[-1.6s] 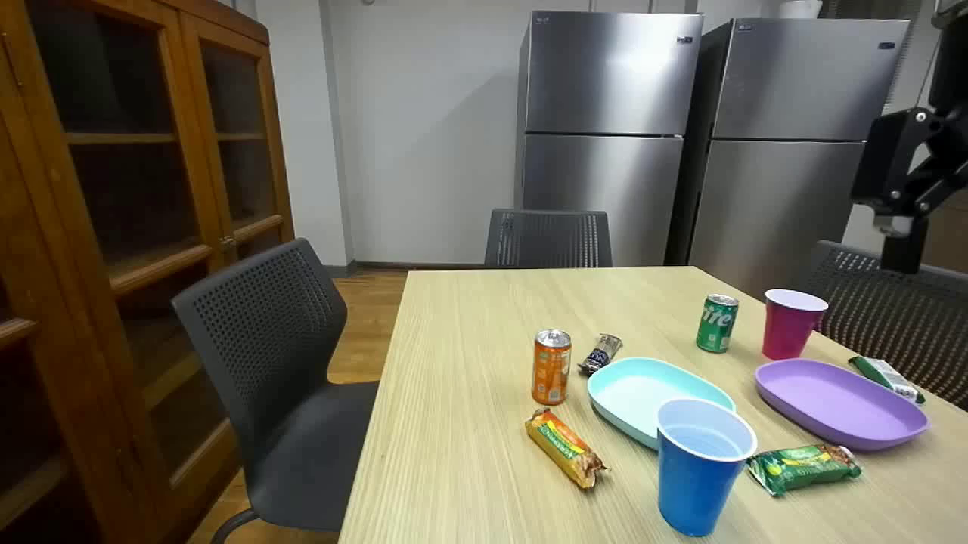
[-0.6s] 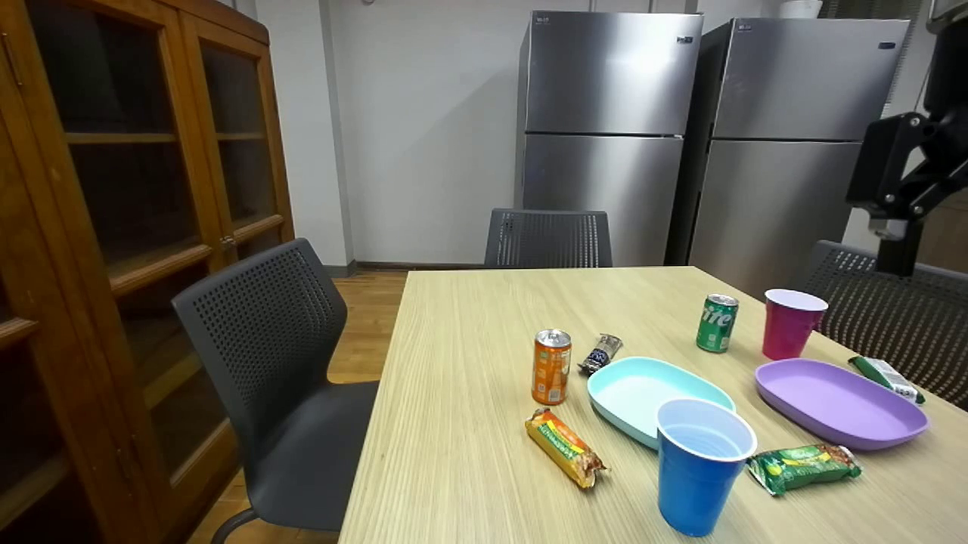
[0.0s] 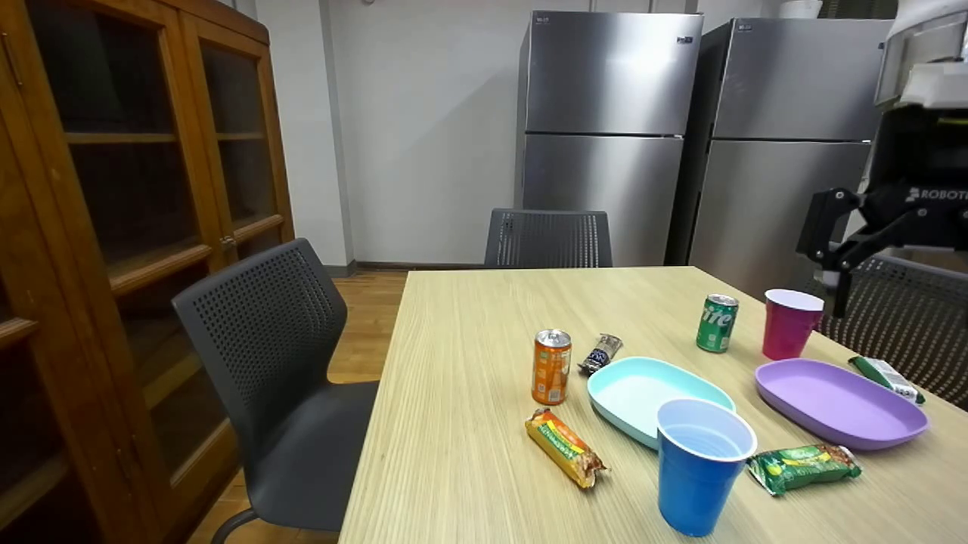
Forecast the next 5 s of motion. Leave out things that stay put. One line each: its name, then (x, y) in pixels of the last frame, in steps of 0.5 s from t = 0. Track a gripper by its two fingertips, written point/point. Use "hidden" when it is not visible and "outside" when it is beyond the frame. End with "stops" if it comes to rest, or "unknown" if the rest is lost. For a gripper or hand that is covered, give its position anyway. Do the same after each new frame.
gripper: outside/(840, 315) (942, 378)/(816, 355) (921, 411)/(806, 381) (906, 430)/(808, 397) (891, 444)/(801, 412) (892, 445)/(802, 413) (870, 474)/(785, 437) (856, 488)/(777, 447) stops

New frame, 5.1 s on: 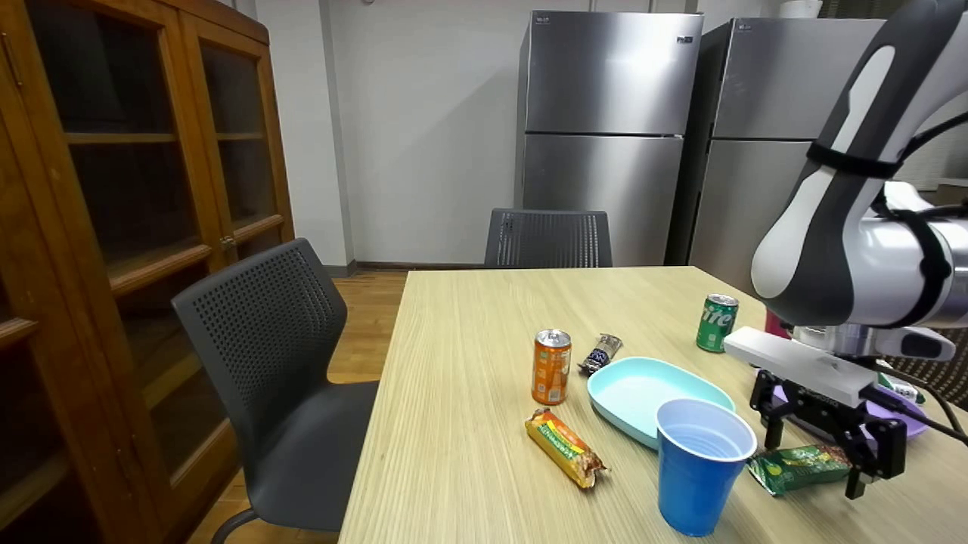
green granola bar: (805, 467) (805, 467) (806, 467) (815, 464) (837, 445) (859, 414) (860, 397) (860, 393) (859, 410) stops
gripper: (851, 492)/(773, 449) (847, 485)/(770, 443) (823, 482)/(786, 461) (826, 478)/(797, 461) (851, 458)/(821, 442) (876, 424)/(846, 411) (882, 396)/(853, 385) (872, 401)/(845, 392) (877, 423)/(844, 412) (905, 420)/(830, 398) (949, 391)/(863, 375)

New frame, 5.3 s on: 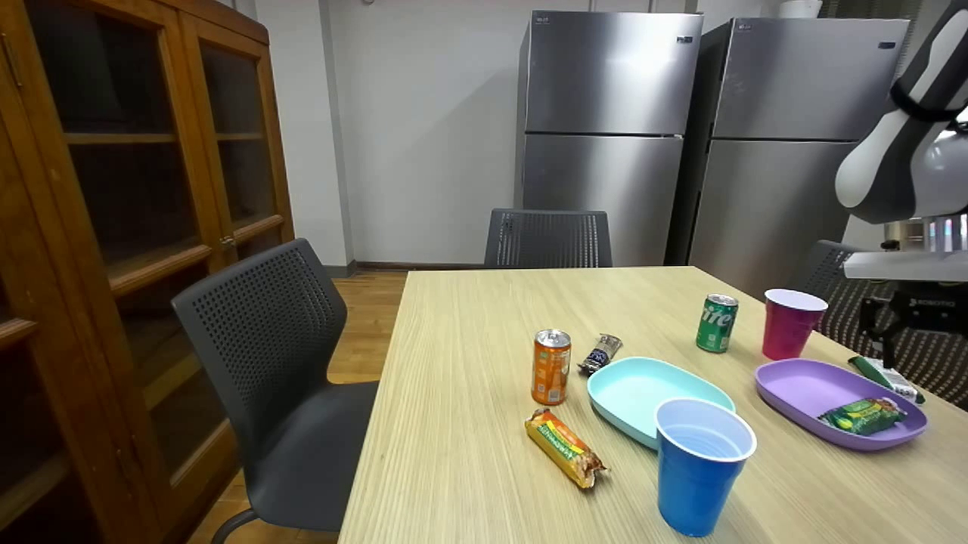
gripper: outside/(893, 369) outside/(903, 371) outside/(903, 375) outside/(901, 364) outside/(903, 360) outside/(904, 360) (963, 369)/(885, 361) (947, 378)/(873, 371) (944, 376)/(872, 369) (943, 378)/(872, 370) (935, 377)/(866, 370)

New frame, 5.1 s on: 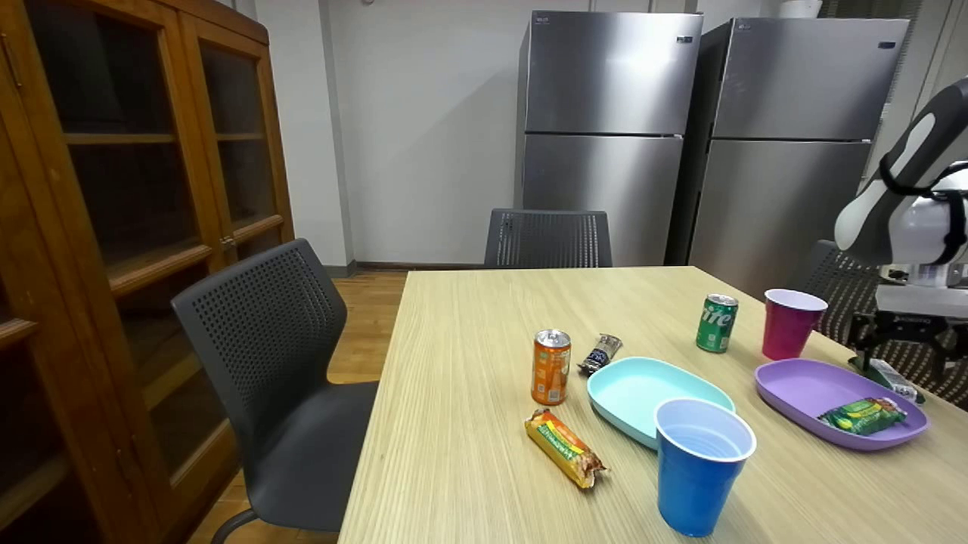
green and white snack bar: (886, 379) (894, 379) (905, 372) (916, 355) (902, 355) (864, 361) (832, 370) (821, 377) (821, 387) (818, 398) (819, 399)
gripper: (933, 378)/(867, 370) (912, 381)/(884, 378) (918, 375)/(890, 371) (935, 353)/(906, 346) (920, 357)/(890, 349) (880, 364)/(851, 355) (845, 374)/(818, 364) (837, 380)/(812, 369) (838, 391)/(813, 380) (836, 403)/(809, 391) (865, 386)/(803, 362)

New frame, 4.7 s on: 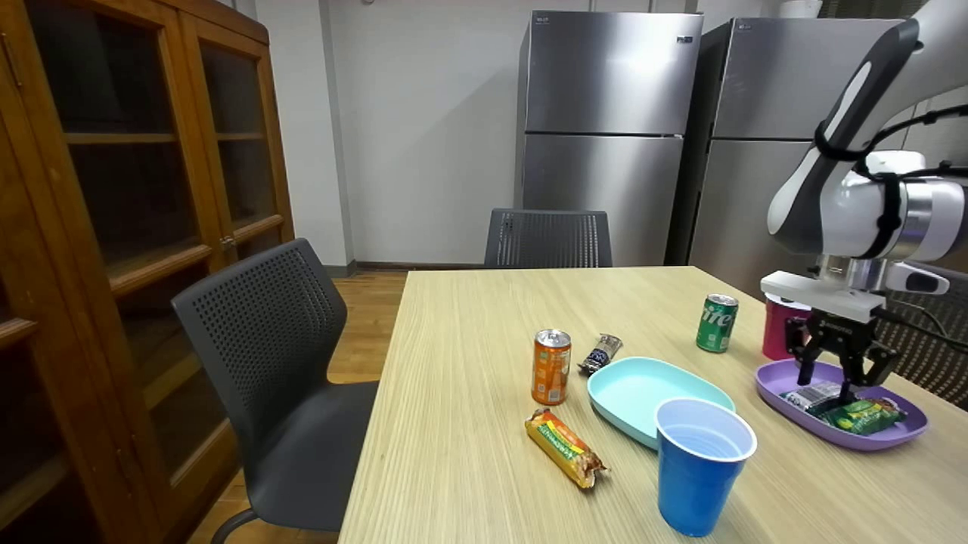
gripper: (844, 403)/(805, 386) (870, 375)/(804, 351) (864, 344)/(799, 323) (862, 335)/(796, 314) (843, 328)/(781, 307) (805, 304)/(749, 284) (780, 292)/(728, 273) (758, 299)/(710, 282) (749, 304)/(702, 288) (746, 313)/(699, 298) (738, 315)/(702, 304)

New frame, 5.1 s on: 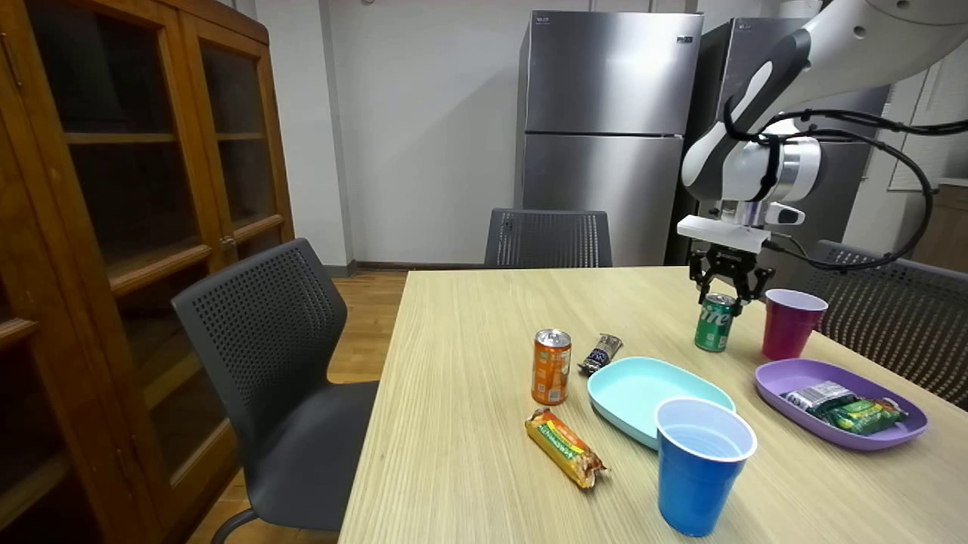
green Sprite can: (715, 323) (715, 319) (718, 299) (717, 298) (708, 313) (703, 329) (705, 349) (703, 359) (702, 369) (700, 377) (700, 379)
gripper: (736, 315)/(704, 305) (736, 312)/(705, 302) (740, 291)/(707, 282) (740, 288)/(704, 279) (732, 302)/(694, 293) (728, 317)/(687, 308) (730, 336)/(688, 329) (727, 346)/(684, 341) (725, 355)/(682, 350) (727, 360)/(679, 355) (731, 343)/(668, 337)

